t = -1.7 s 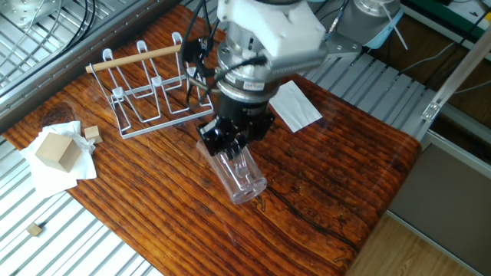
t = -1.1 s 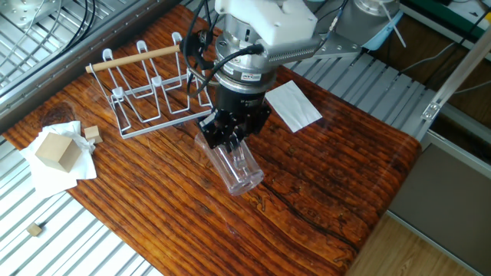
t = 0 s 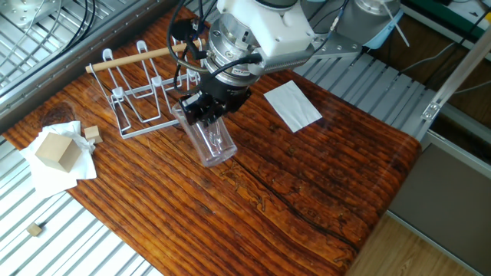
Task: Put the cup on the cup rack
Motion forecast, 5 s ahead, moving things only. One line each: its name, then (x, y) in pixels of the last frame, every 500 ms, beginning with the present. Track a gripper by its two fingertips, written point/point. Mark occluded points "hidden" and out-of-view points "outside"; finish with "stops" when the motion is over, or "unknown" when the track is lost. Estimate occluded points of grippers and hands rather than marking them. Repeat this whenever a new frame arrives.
clear cup with handle: (204, 131) (199, 128) (196, 125) (198, 122) (201, 120) (209, 116) (213, 107) (206, 99) (201, 96) (196, 94) (195, 94)
gripper: (204, 121)/(204, 121) (201, 118)/(200, 118) (194, 116)/(194, 116) (193, 115)/(193, 115) (195, 107)/(194, 107) (201, 100)/(201, 100) (207, 90)/(206, 90) (204, 85)/(204, 85) (199, 83)/(198, 83) (195, 81)/(195, 81) (194, 82)/(193, 82)

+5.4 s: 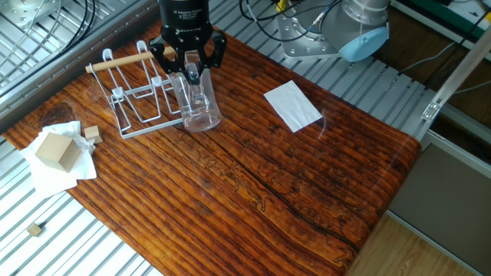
clear cup with handle: (194, 94) (192, 88) (191, 83) (190, 77) (189, 72) (189, 70) (187, 65) (186, 63) (185, 64) (184, 66) (183, 69)
gripper: (193, 81)/(192, 81) (189, 74)/(189, 74) (188, 70)/(188, 70) (186, 61)/(185, 61) (183, 54)/(182, 55) (181, 52)/(181, 52) (178, 48)/(177, 48) (175, 46)/(174, 46) (173, 48)/(172, 48) (171, 49)/(171, 49) (173, 53)/(172, 53)

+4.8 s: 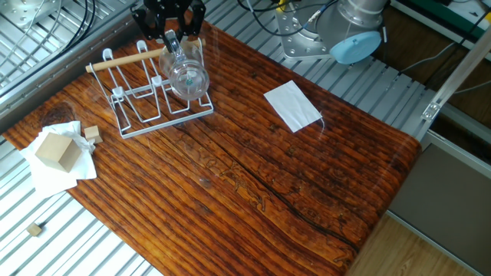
clear cup with handle: (183, 67) (183, 71) (183, 73) (183, 75) (183, 76) stops
gripper: (172, 50)/(171, 50) (173, 54)/(172, 54) (173, 57)/(173, 57) (174, 59)/(173, 59) (173, 62)/(172, 62) (172, 65)/(172, 65) (171, 67)/(170, 67) (168, 67)/(167, 68) (169, 67)/(164, 68) stops

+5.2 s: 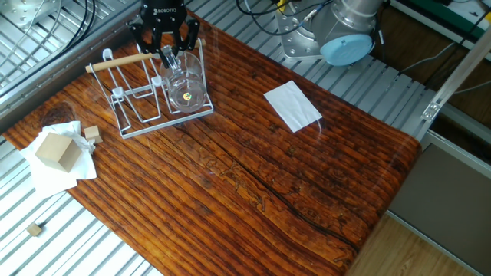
clear cup with handle: (183, 80) (183, 80) (183, 80) (183, 80) (183, 81) (180, 81) (179, 82) (177, 86) (175, 89) (173, 91) (172, 94)
gripper: (172, 66)/(164, 67) (172, 67)/(165, 68) (174, 67)/(163, 68) (174, 67)/(163, 68) (169, 68)/(169, 68) (168, 69)/(168, 69) (166, 70)/(165, 70) (162, 74)/(161, 74) (159, 75)/(159, 75) (158, 77)/(157, 77) (157, 80)/(156, 80)

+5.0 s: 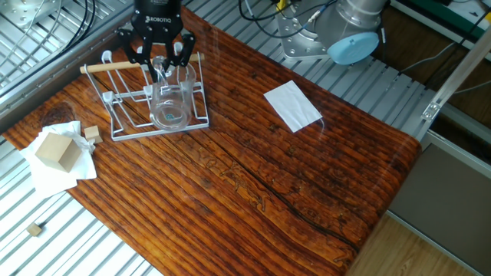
clear cup with handle: (172, 94) (173, 94) (175, 96) (176, 97) (177, 100) (179, 102) (183, 107) (187, 110) stops
gripper: (157, 80)/(156, 80) (159, 81)/(159, 81) (164, 84)/(164, 84) (167, 88)/(167, 88) (168, 91)/(167, 91) (169, 93)/(169, 93) (175, 99)/(175, 99) (179, 102)/(178, 102) (180, 99)/(179, 99) (180, 96)/(179, 96) (179, 95)/(179, 95)

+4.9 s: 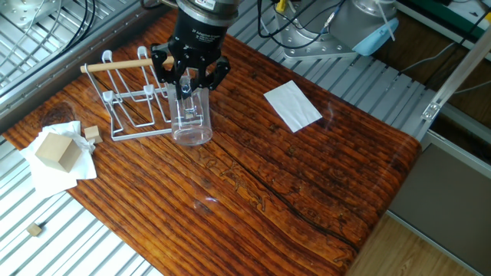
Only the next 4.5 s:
clear cup with handle: (189, 107) (188, 108) (189, 110) (195, 113) (203, 120) (204, 128) (201, 137) (190, 131) (189, 123) (191, 120)
gripper: (179, 95)/(179, 95) (176, 95)/(176, 95) (177, 96)/(176, 95) (189, 102)/(188, 102) (197, 110)/(196, 110) (197, 118)/(197, 118) (195, 127)/(194, 127) (182, 121)/(182, 121) (180, 110)/(180, 110) (181, 106)/(180, 106)

